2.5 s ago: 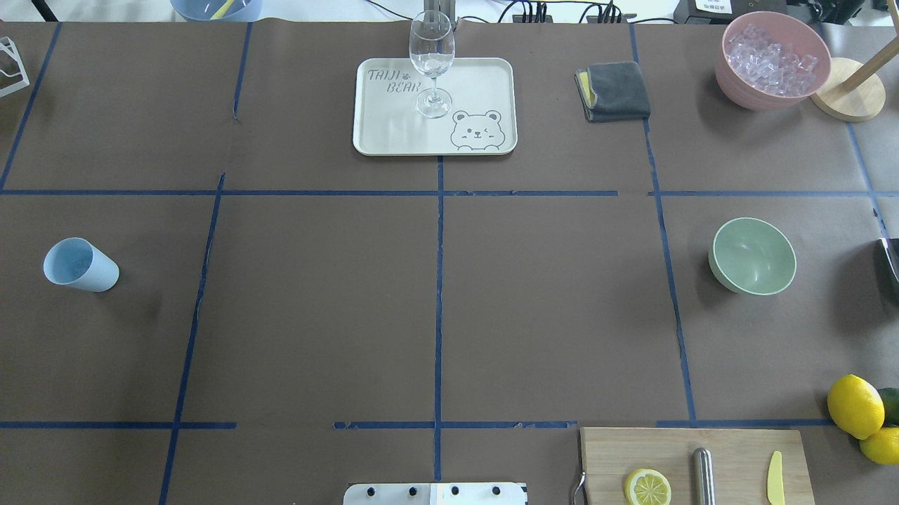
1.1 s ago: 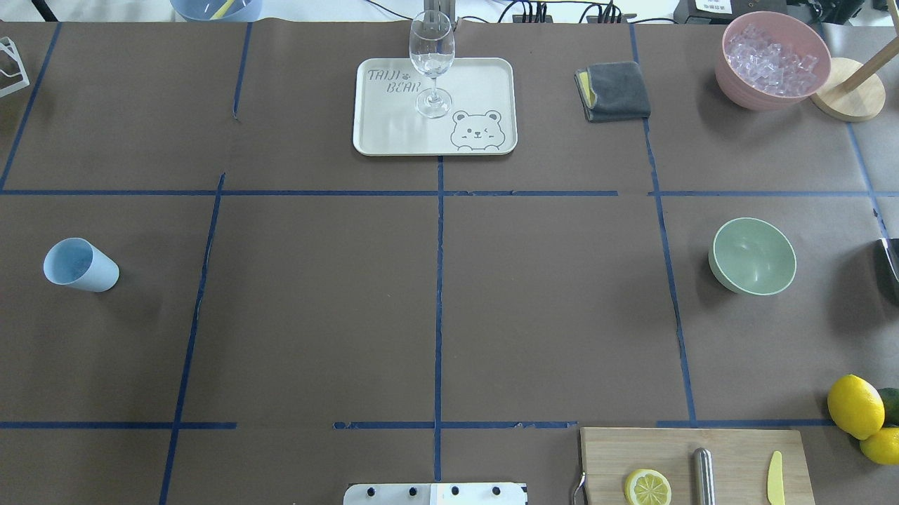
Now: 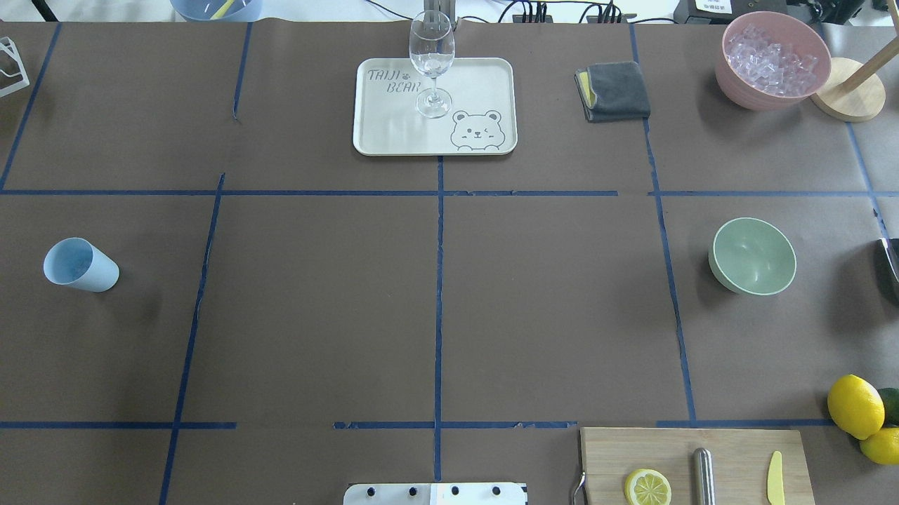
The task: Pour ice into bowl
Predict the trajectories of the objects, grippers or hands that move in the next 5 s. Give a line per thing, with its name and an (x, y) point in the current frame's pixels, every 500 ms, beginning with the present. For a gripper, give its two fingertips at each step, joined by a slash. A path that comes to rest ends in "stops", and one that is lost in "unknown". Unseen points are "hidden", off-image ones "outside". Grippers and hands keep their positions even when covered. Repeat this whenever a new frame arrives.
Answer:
green bowl: (751, 257) (751, 257) (751, 257) (751, 257) (750, 257) (745, 255) (733, 250) (681, 237) (579, 225) (479, 244) (450, 257)
robot's right gripper: outside (861, 233)/outside (795, 255)/(842, 244) (774, 250)/(811, 243) (773, 251)/(788, 248) (773, 249)/(781, 247) (769, 241)/(771, 241) (725, 224)/(727, 224) (614, 223)/(616, 223) (510, 246)/(512, 247) (486, 259)/(488, 260)

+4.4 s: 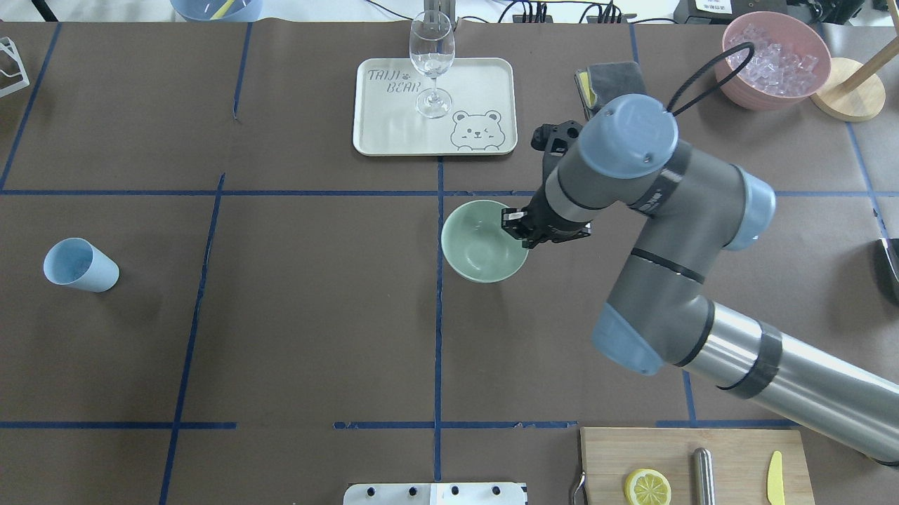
green bowl: (485, 241) (456, 255) (445, 260) stops
robot's left gripper: outside outside outside outside outside outside outside outside outside/(8, 163) outside/(46, 181) (12, 210)/(67, 213)
robot's right gripper: (528, 242)/(529, 242) (487, 258)/(489, 258) (480, 260)/(488, 261) (484, 216)/(527, 220) (617, 139)/(669, 136) (812, 136)/(860, 118) outside outside outside outside outside

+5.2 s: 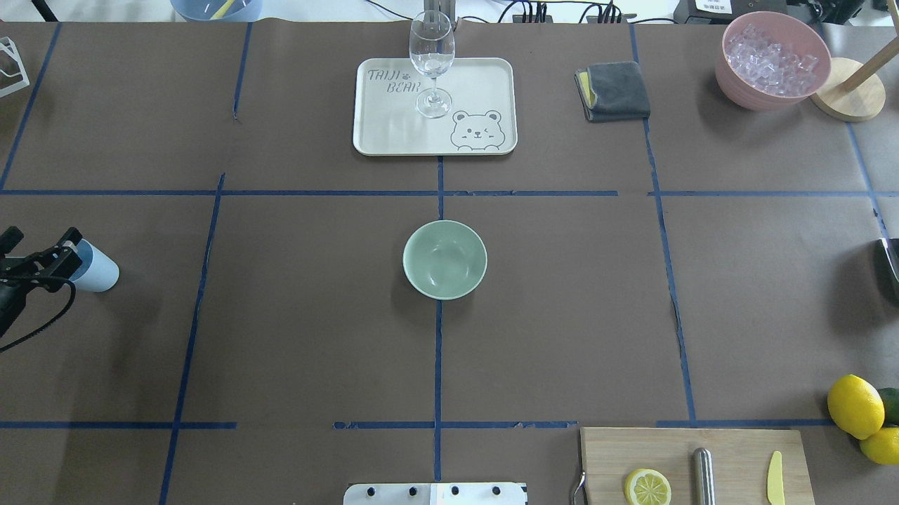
light blue cup: (81, 265) (81, 265) (81, 265) (81, 265) (81, 265) (81, 265) (81, 265) (84, 261) (96, 254) (130, 243) (217, 226)
clear ice cubes: hidden hidden hidden hidden hidden hidden hidden hidden hidden (136, 250) (219, 233)
robot's left gripper: (20, 226)/(75, 227) (35, 243)/(90, 245) (41, 252)/(97, 254) (62, 261)/(116, 264) (70, 265)/(123, 267) (68, 264)/(121, 266) (66, 263)/(119, 265) (79, 259)/(117, 260) (84, 249)/(124, 253) (122, 235)/(163, 248) (204, 215)/(244, 232)

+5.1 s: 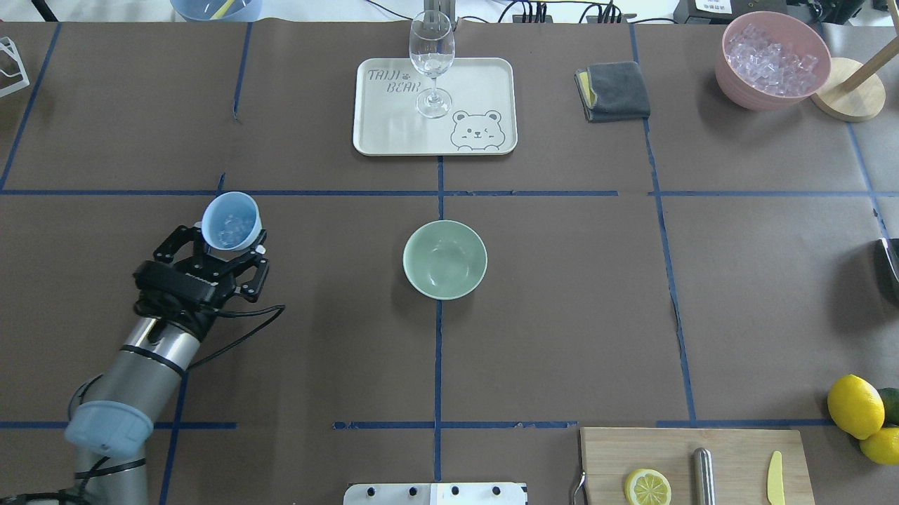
light blue cup: (232, 223) (329, 212) (380, 207) (396, 205) (387, 206) (380, 205) (380, 206) (384, 213) (384, 209) (389, 191) (354, 190)
clear ice cubes: (233, 230) (327, 219) hidden hidden hidden hidden (434, 252) (447, 267) stops
robot's left gripper: (222, 212)/(262, 229) (325, 195)/(363, 215) (367, 191)/(397, 216) (382, 179)/(398, 210) (382, 176)/(384, 206) (378, 177)/(371, 204) (385, 182)/(369, 206) (390, 191)/(374, 213) (386, 187)/(375, 211) (380, 160)/(389, 190) (367, 162)/(398, 196)

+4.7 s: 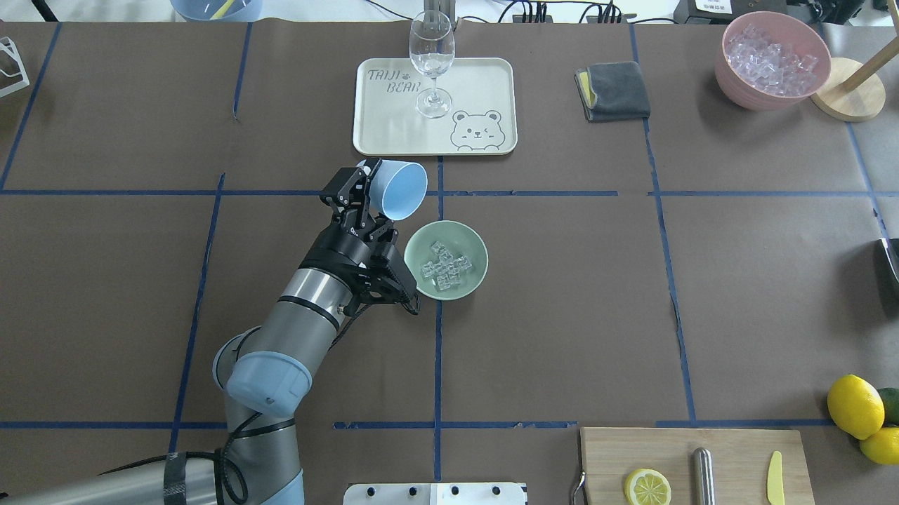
light blue cup: (393, 189) (334, 190) (248, 198) (133, 215) (85, 227) (68, 234) (61, 230) (64, 231) (75, 237) (83, 245) (84, 247)
robot's left gripper: (379, 157)/(397, 190) (349, 166)/(383, 198) (240, 185)/(279, 208) (124, 209)/(165, 223) (73, 224)/(113, 234) (63, 233)/(102, 239) (55, 229)/(94, 232) (60, 229)/(98, 233) (70, 235)/(108, 239) (78, 241)/(116, 246) (66, 243)/(117, 248)

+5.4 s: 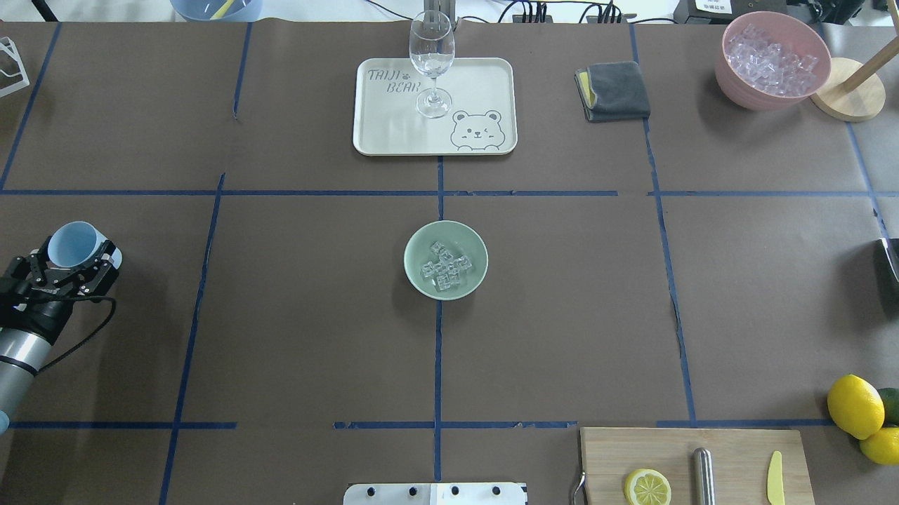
robot's left gripper: (58, 236)/(111, 241) (43, 221)/(96, 223) (36, 175)/(92, 191) outside/(6, 107) outside outside outside stops
robot's right gripper: outside outside outside outside outside outside (832, 156)/(883, 145) (655, 196)/(712, 188) (522, 228)/(579, 228) (480, 249)/(532, 251) (467, 254)/(508, 256)

